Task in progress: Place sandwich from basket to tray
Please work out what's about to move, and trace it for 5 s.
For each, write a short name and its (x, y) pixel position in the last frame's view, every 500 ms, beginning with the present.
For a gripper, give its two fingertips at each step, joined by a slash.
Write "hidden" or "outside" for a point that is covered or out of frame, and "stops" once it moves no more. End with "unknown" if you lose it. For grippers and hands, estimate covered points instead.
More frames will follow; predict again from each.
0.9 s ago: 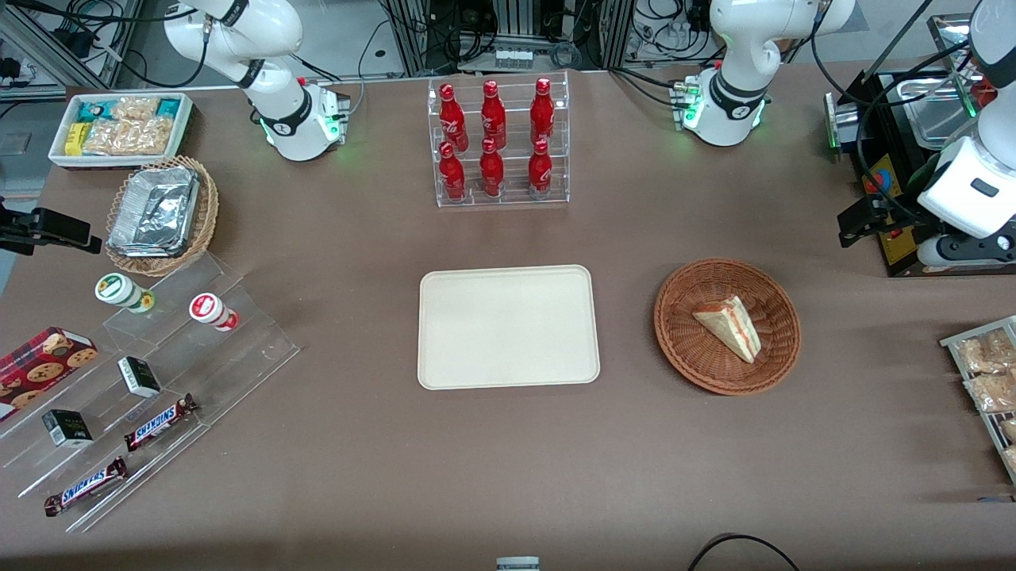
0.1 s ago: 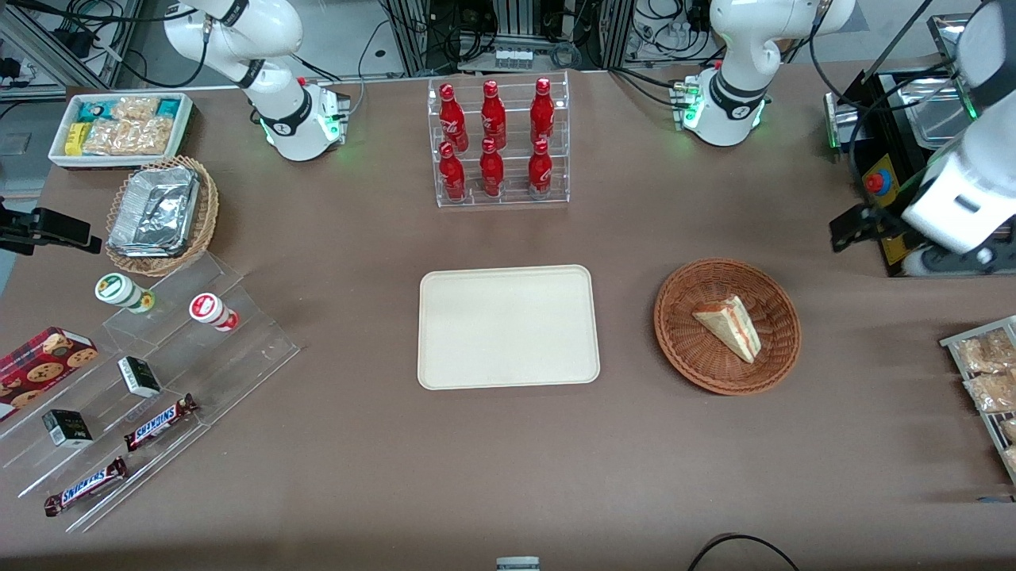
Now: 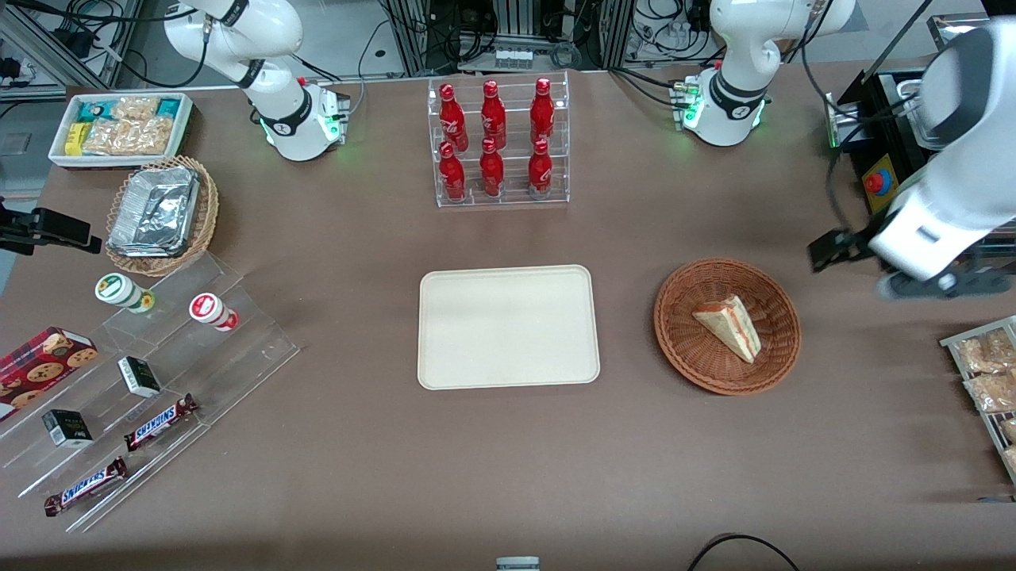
wrapped triangular sandwich: (729, 327) (729, 327) (729, 327) (729, 331) (720, 318) (603, 317) (528, 317) (508, 318) stops
gripper: (813, 270)/(874, 267) (745, 321)/(790, 307) (721, 330)/(755, 308) (724, 331)/(738, 322) (733, 307)/(741, 304) (597, 301)/(605, 300) (518, 303)/(526, 303) (509, 310)/(517, 311) (506, 309)/(512, 310) (487, 308)/(523, 311) (557, 305)/(612, 301)

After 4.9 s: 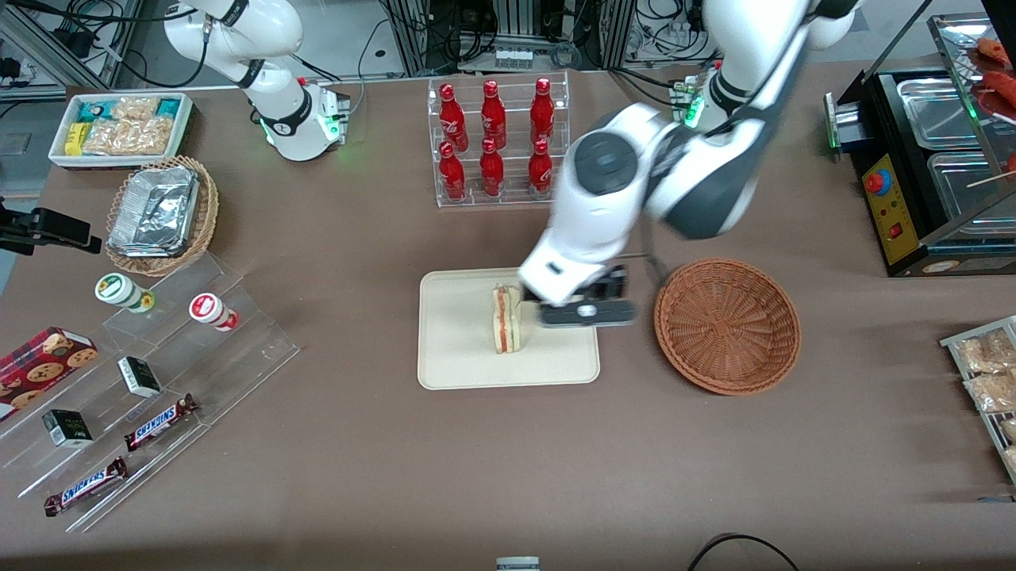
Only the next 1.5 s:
gripper: (541, 306)/(595, 303) (695, 280)/(757, 272) (809, 249)/(875, 247) (840, 242)/(908, 239)

